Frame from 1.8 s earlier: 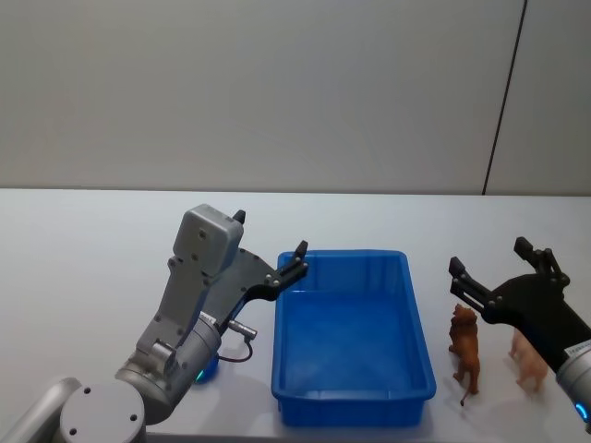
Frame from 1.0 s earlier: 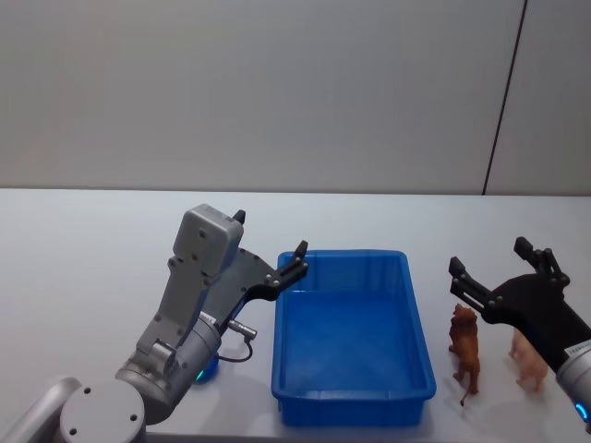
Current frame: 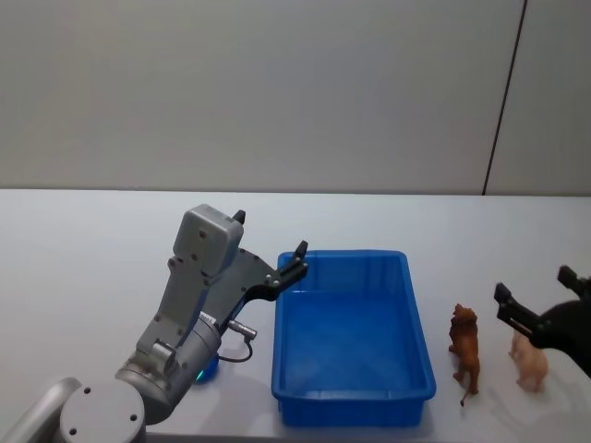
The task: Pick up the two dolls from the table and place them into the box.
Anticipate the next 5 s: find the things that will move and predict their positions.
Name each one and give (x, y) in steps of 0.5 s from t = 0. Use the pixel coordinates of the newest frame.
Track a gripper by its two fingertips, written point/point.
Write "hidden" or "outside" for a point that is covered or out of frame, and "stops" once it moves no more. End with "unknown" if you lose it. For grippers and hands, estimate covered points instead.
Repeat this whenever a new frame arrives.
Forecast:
pink toy pig: (528, 353) (528, 353) (528, 353) (528, 353) (528, 353) (525, 339) (521, 325) (509, 276) (444, 251) (380, 311) (360, 323)
robot's right gripper: (496, 294)/(556, 276) (515, 327)/(575, 313) (521, 355)/(579, 344) (508, 355)/(563, 346) (497, 354)/(548, 347) (497, 356)/(524, 352) (502, 333)/(523, 329) (488, 282)/(509, 276) (427, 260)/(447, 250) (360, 279)/(386, 262) (348, 287)/(395, 258)

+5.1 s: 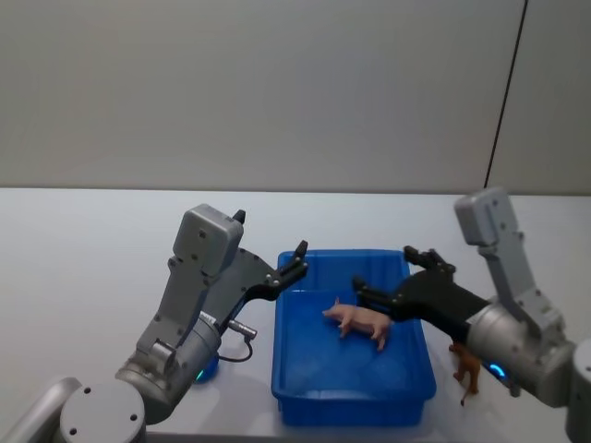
brown toy lion: (464, 349) (464, 349) (464, 349) (464, 349) (464, 349) (463, 350) (465, 316) (435, 265) (371, 316) (361, 331) (357, 338)
robot's right gripper: (358, 285)/(407, 257) (407, 298)/(460, 274) (436, 311)/(490, 294) (438, 314)/(489, 301) (432, 322)/(471, 312) (442, 320)/(461, 315) (443, 285)/(464, 280) (405, 237)/(426, 228) (350, 245)/(377, 229) (340, 260)/(387, 231) (397, 275)/(445, 241)

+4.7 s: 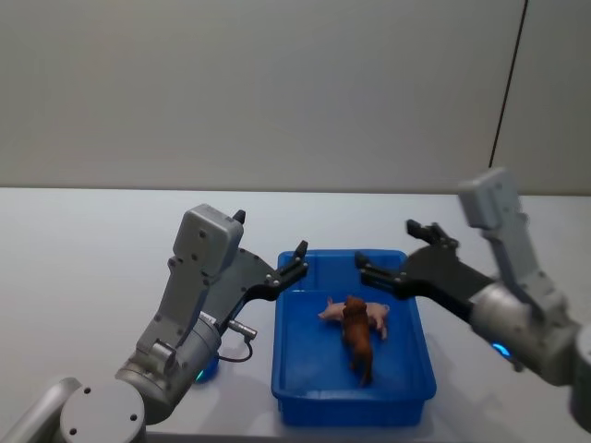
blue toy duck: (200, 360) (200, 360) (200, 360) (200, 360) (200, 360) (200, 360) (200, 360) (200, 360) (204, 362) (217, 346) (241, 312)
robot's left gripper: (239, 214)/(298, 243) (239, 214)/(298, 243) (232, 216)/(290, 246) (194, 240)/(252, 269) (177, 273)/(232, 302) (173, 303)/(225, 331) (167, 327)/(218, 355) (173, 331)/(223, 358) (191, 341)/(227, 361) (205, 343)/(230, 358) (236, 287)/(257, 302)
robot's right gripper: (361, 263)/(409, 231) (415, 283)/(463, 248) (432, 291)/(480, 255) (437, 293)/(485, 256) stops

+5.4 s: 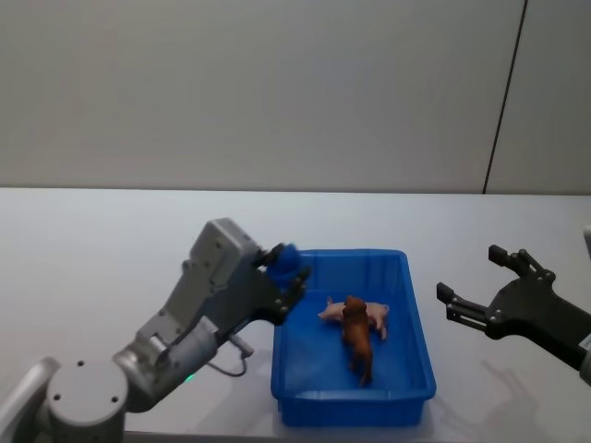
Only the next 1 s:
blue toy duck: (285, 267) (336, 343) (311, 361)
robot's left gripper: (284, 248)/(304, 265) (317, 219)/(360, 261) (316, 210)/(365, 257)

